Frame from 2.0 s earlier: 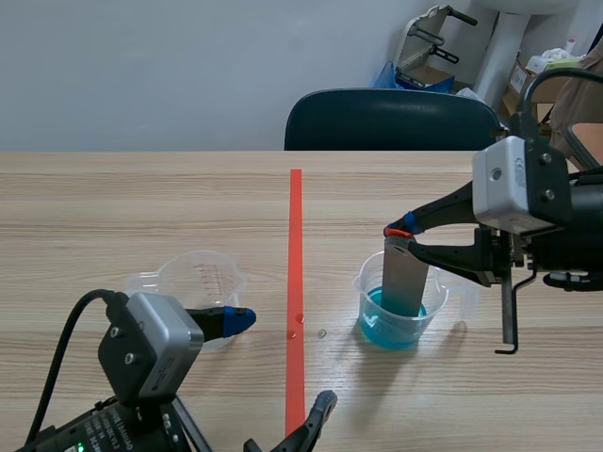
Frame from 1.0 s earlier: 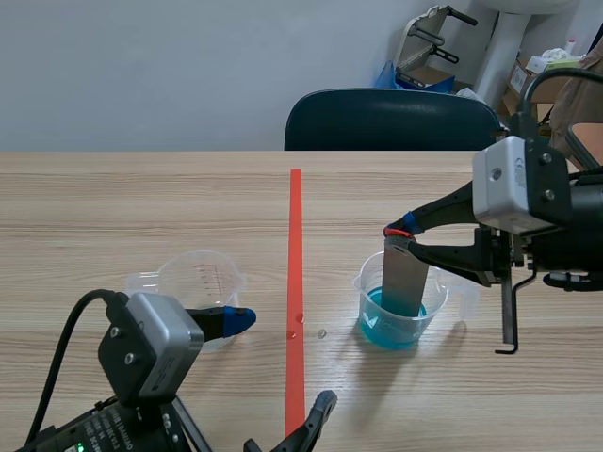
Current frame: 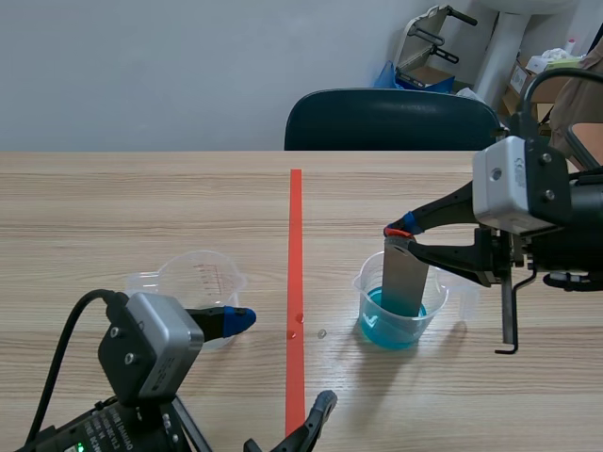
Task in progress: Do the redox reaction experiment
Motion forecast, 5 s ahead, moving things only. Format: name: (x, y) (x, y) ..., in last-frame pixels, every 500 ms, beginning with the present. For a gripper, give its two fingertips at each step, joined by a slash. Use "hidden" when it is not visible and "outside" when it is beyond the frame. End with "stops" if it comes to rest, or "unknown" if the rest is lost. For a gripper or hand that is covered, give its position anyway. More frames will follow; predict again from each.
metal strip with orange tab: (403, 276) (403, 276) (403, 276) (403, 276) (403, 276) (403, 276) (411, 274) (422, 244) (435, 206) (444, 185) (442, 181)
robot's right gripper: (395, 228)/(396, 226) (395, 228)/(396, 226) (395, 228)/(396, 226) (395, 228)/(396, 226) (395, 228)/(395, 226) (395, 228)/(395, 226) (400, 229)/(400, 227) (437, 170)/(437, 167) (447, 115)/(448, 112) (455, 80)/(455, 77) (457, 74)/(457, 71)

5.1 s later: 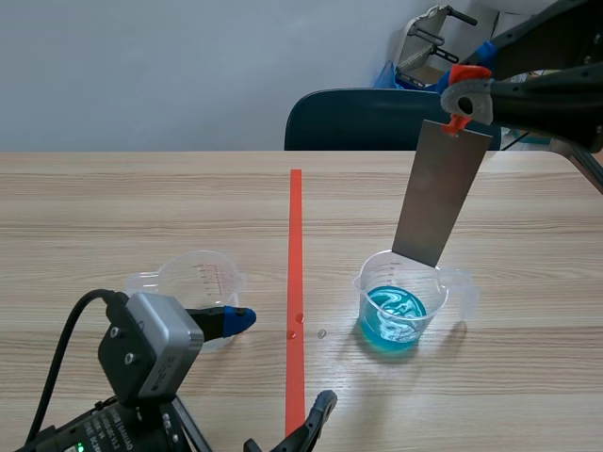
robot's left gripper: (250, 348)/(316, 420) (250, 348)/(316, 420) (250, 348)/(316, 420) (250, 348)/(316, 420) (250, 348)/(316, 420) (250, 348)/(316, 420) (250, 348)/(316, 420) (250, 348)/(316, 420) (257, 331)/(319, 394) (320, 300)/(320, 300) (358, 282)/(358, 282)

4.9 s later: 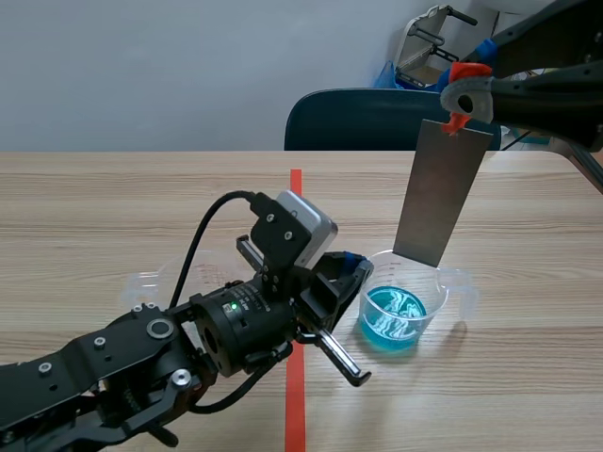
robot's left gripper: (356, 286)/(356, 286) (368, 276)/(368, 276) (367, 276)/(367, 276) (290, 318)/(290, 318) (186, 351)/(186, 351) (74, 360)/(121, 388) (43, 360)/(123, 413) stops

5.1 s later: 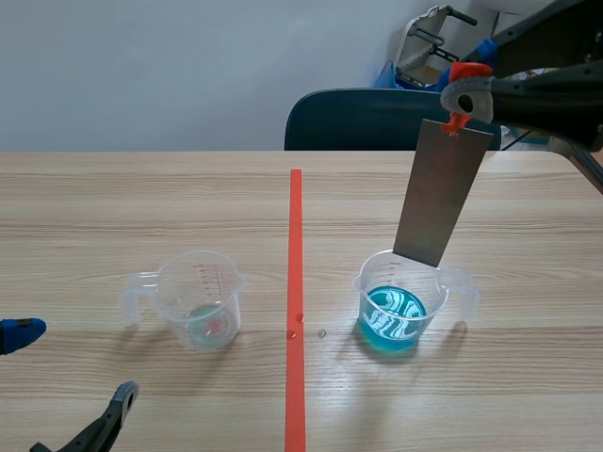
metal strip with orange tab: (442, 180) (442, 180) (442, 180) (441, 183) (432, 182) (387, 164) (319, 147) (233, 151) (180, 171) (179, 177) (176, 178)
robot's right gripper: (457, 72)/(457, 69) (457, 72)/(457, 69) (457, 72)/(457, 69) (457, 73)/(457, 70) (446, 87)/(446, 84) (404, 34)/(405, 31) (310, 44)/(310, 41) (194, 52)/(194, 50) (117, 69)/(117, 67) (122, 67)/(122, 65) (102, 70)/(102, 68)

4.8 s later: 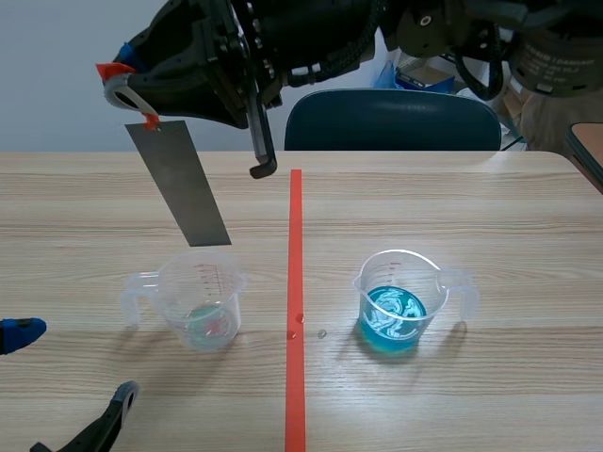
metal strip with orange tab: (179, 172) (170, 188) (164, 192) (161, 192) (160, 193) (159, 194) (160, 193) (160, 194) (160, 194) (165, 207) (174, 242)
robot's right gripper: (112, 73)/(113, 71) (103, 91)/(104, 89) (95, 91)/(95, 89) (95, 91)/(95, 89) (95, 91)/(95, 89) (95, 91)/(95, 89) (95, 91)/(95, 89) (95, 91)/(95, 89) (95, 91)/(95, 89) (95, 92)/(95, 89) (101, 169)/(101, 167)

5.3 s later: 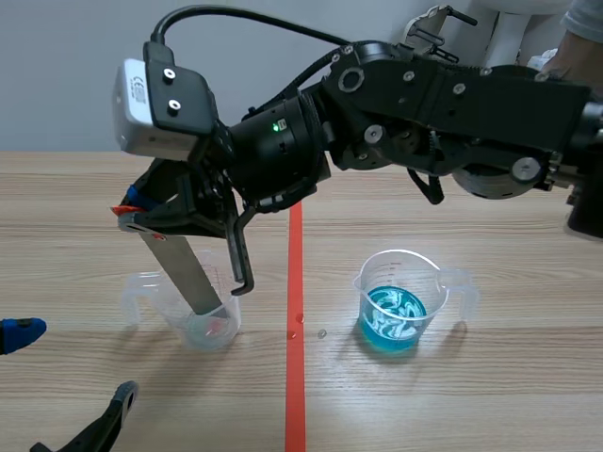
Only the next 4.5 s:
metal strip with orange tab: (176, 264) (177, 281) (179, 298) (179, 305) stops
robot's right gripper: (124, 206)/(124, 203) (139, 216)/(139, 214) (136, 252)/(130, 195) (133, 285)/(121, 178) stops

